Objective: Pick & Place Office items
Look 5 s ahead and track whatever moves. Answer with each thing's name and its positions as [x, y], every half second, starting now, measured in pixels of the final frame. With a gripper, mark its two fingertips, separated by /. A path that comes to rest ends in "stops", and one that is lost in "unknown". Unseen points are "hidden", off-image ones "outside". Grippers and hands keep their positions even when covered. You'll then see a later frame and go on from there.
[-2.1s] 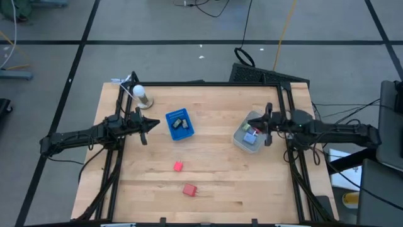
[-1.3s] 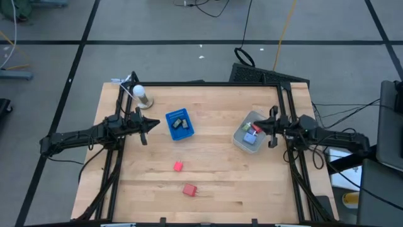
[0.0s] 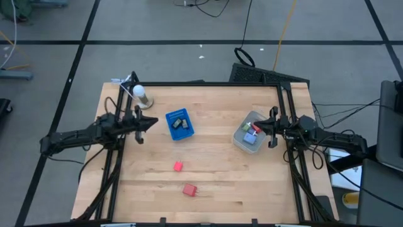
small pink charger: [178, 166] [178, 166] [178, 166] [178, 166] [179, 166] [180, 165] [180, 165] [179, 158] [171, 147] [162, 136] [159, 134]
robot's left gripper: [159, 120]/[159, 120] [167, 132]/[167, 132] [177, 153]/[177, 157] [182, 162]/[179, 174] [182, 161]/[178, 173] [182, 160]/[178, 171] [181, 162]/[179, 169] [182, 156]/[180, 163] [171, 138]/[170, 146] [162, 132]/[162, 140] [158, 130]/[159, 138]

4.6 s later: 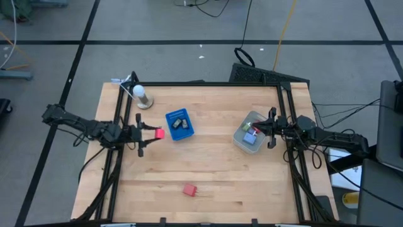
small pink charger: [160, 134] [159, 134] [159, 135] [158, 134] [161, 133] [174, 132] [192, 127] [204, 126] [204, 128] [205, 130] [207, 131]
robot's left gripper: [160, 130]/[161, 138] [158, 130]/[159, 138] [159, 132]/[159, 140] [159, 131]/[159, 140] [157, 129]/[157, 137] [175, 128]/[174, 137] [194, 122]/[193, 131] [204, 121]/[204, 129] [205, 124]/[204, 132] [209, 128]/[209, 136] [210, 127]/[209, 134]
robot's right gripper: [253, 125]/[253, 125] [253, 125]/[253, 125] [253, 125]/[253, 125] [253, 125]/[253, 125] [253, 125]/[253, 125] [253, 129]/[253, 129] [244, 140]/[245, 131] [227, 146]/[232, 134] [214, 143]/[221, 130] [211, 141]/[216, 127] [206, 140]/[211, 127]

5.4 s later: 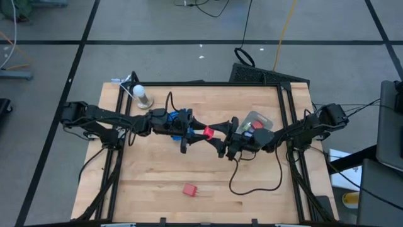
small pink charger: [208, 132] [209, 134] [209, 135] [209, 136] [209, 137] [209, 138] [208, 139] [215, 140] [234, 139] [253, 134] [254, 129]
robot's left gripper: [210, 128]/[209, 136] [210, 129]/[210, 136] [210, 129]/[210, 137] [210, 127]/[210, 138] [206, 122]/[204, 139] [176, 116]/[177, 130] [166, 129]/[166, 130] [164, 131]/[164, 131] stops
robot's right gripper: [205, 137]/[210, 126] [205, 134]/[207, 127] [205, 136]/[207, 130] [205, 137]/[207, 131] [205, 139]/[207, 132] [206, 139]/[207, 132] [205, 139]/[207, 133] [207, 141]/[208, 134] [236, 139]/[238, 131] [251, 139]/[250, 131] [252, 133]/[251, 126]

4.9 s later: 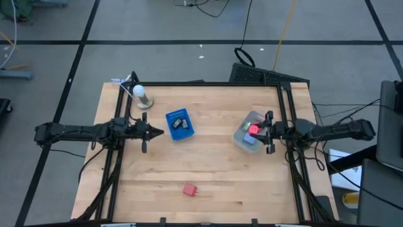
small pink charger: [253, 130] [256, 127] [255, 125] [254, 122] [253, 125] stops
robot's left gripper: [164, 132]/[164, 133] [164, 132]/[164, 133] [164, 131]/[164, 132] [164, 131]/[164, 132] [164, 131]/[164, 132] [164, 132]/[164, 132] [164, 131]/[164, 132] [164, 130]/[164, 131] [163, 129]/[163, 130] [164, 132]/[164, 133] [173, 151]/[173, 152]
robot's right gripper: [251, 133]/[251, 126] [253, 131]/[253, 124] [252, 120]/[254, 114] [252, 123]/[255, 118] [252, 128]/[255, 122] [248, 126]/[252, 119] [247, 122]/[248, 114] [251, 118]/[252, 117] [250, 121]/[251, 121] stops

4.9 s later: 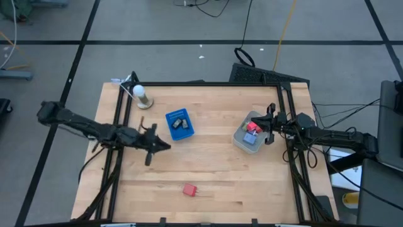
large red charger: [190, 190] [190, 190] [190, 190] [190, 190] [190, 190] [190, 189] [188, 183] [184, 166] [178, 140] [171, 143] [170, 141]
robot's left gripper: [170, 145]/[170, 146] [185, 167]/[184, 172] [191, 178]/[186, 193] [187, 182]/[182, 199] [192, 182]/[187, 199] [196, 181]/[192, 198] [192, 188]/[190, 197] [191, 164]/[189, 174] [184, 136]/[183, 147] [177, 138]/[176, 148] [174, 135]/[174, 144]
robot's right gripper: [250, 121]/[250, 121] [250, 122]/[250, 122] [250, 122]/[250, 122] [250, 120]/[250, 120] [251, 117]/[251, 117] [250, 120]/[250, 120] [250, 120]/[250, 120] [249, 122]/[249, 122] [250, 122]/[250, 122] [252, 120]/[252, 120] [249, 131]/[249, 130]

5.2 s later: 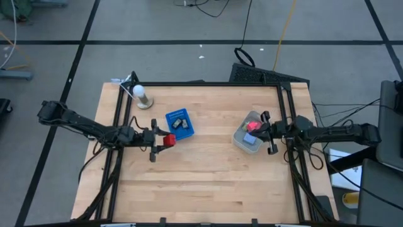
large red charger: [169, 140] [171, 138] [181, 134] [196, 134] [206, 135] [215, 136] [219, 132] [219, 132] [219, 134] stops
robot's left gripper: [174, 136]/[174, 146] [174, 134]/[174, 143] [184, 128]/[183, 137] [200, 131]/[199, 141] [207, 125]/[207, 134] [218, 129]/[217, 139] [223, 127]/[222, 135] [223, 127]/[223, 135] [224, 128]/[223, 137] [224, 131]/[223, 139] [224, 132]/[223, 140]
robot's right gripper: [249, 134]/[249, 134] [248, 141]/[248, 141] [239, 142]/[239, 141] [233, 158]/[234, 145] [229, 154]/[237, 139] [223, 150]/[232, 135] [219, 148]/[227, 133] [212, 146]/[220, 130] [213, 142]/[218, 132] [210, 145]/[216, 134] [211, 141]/[216, 132]

